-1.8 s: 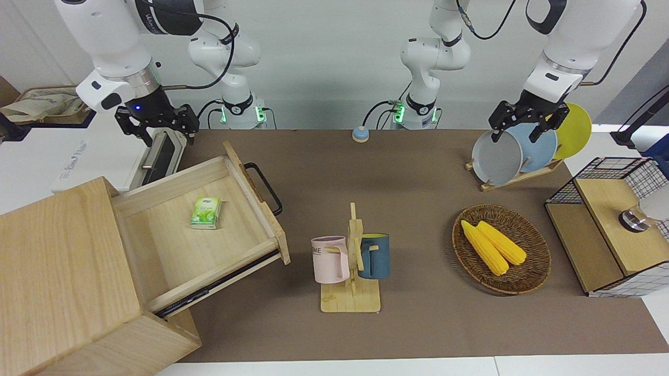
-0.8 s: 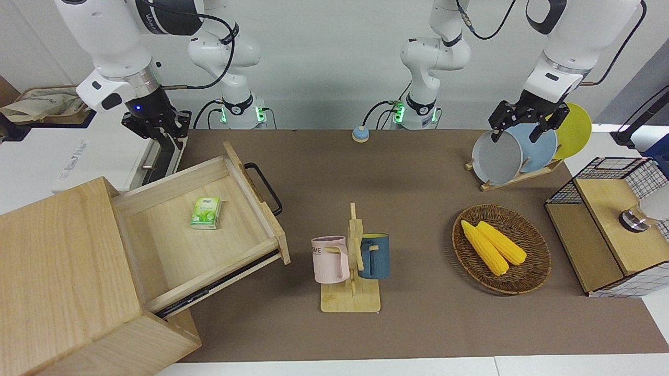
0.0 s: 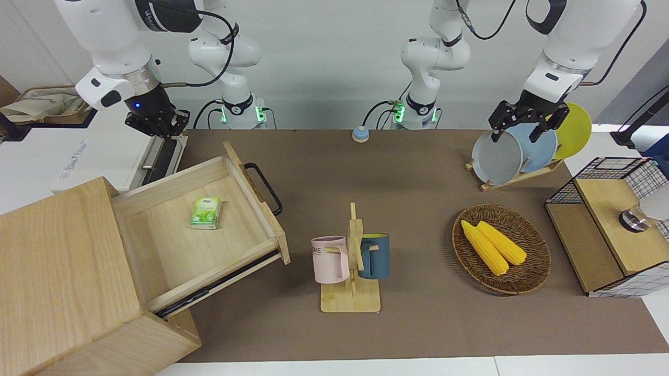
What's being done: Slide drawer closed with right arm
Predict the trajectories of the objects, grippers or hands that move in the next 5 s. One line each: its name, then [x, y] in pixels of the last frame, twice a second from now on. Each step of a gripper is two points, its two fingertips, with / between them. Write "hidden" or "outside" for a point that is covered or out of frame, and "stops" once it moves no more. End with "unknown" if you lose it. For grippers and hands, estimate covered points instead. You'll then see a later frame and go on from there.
wooden drawer with black handle: [197, 229] [197, 229] [197, 229] [197, 229] [197, 229] [197, 229] [197, 229] [195, 229] [194, 230] [192, 231] [177, 237]
small green box: [206, 213] [206, 213] [206, 213] [206, 213] [206, 213] [206, 213] [206, 213] [205, 214] [203, 214] [201, 215] [186, 222]
robot's right gripper: [173, 144]/[173, 144] [172, 129]/[172, 129] [184, 118]/[184, 118] [225, 110]/[226, 110] [280, 130]/[280, 131] [300, 154]/[300, 154] [299, 172]/[300, 172] [298, 185]/[298, 186] [289, 195]/[290, 196] [281, 203]/[281, 203] [265, 209]/[265, 209]

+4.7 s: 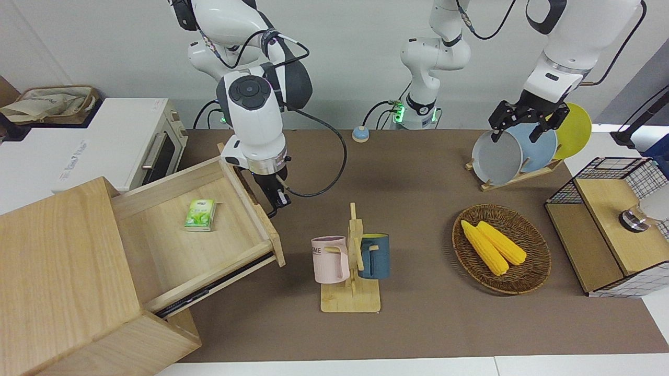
wooden drawer with black handle: [191, 231] [170, 241] [148, 250] [128, 260] [109, 268] [87, 278] [77, 283] [71, 286] stops
small green box: [201, 215] [179, 225] [157, 235] [136, 244] [119, 252] hidden hidden hidden hidden hidden hidden
robot's right gripper: [278, 205]/[278, 205] [259, 211]/[259, 211] [235, 216]/[235, 216] [216, 219]/[216, 219] [199, 221]/[199, 221] [177, 222]/[177, 222] [168, 222]/[168, 222] [161, 222]/[161, 222] [161, 221]/[161, 222] [167, 221]/[167, 222] [193, 210]/[193, 210]

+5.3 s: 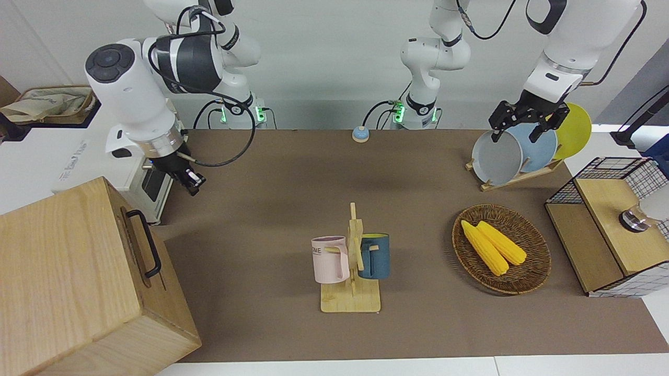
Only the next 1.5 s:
robot's right gripper: [194, 191]/[194, 191] [176, 155]/[176, 155] [162, 145]/[163, 145] [151, 143]/[176, 143]

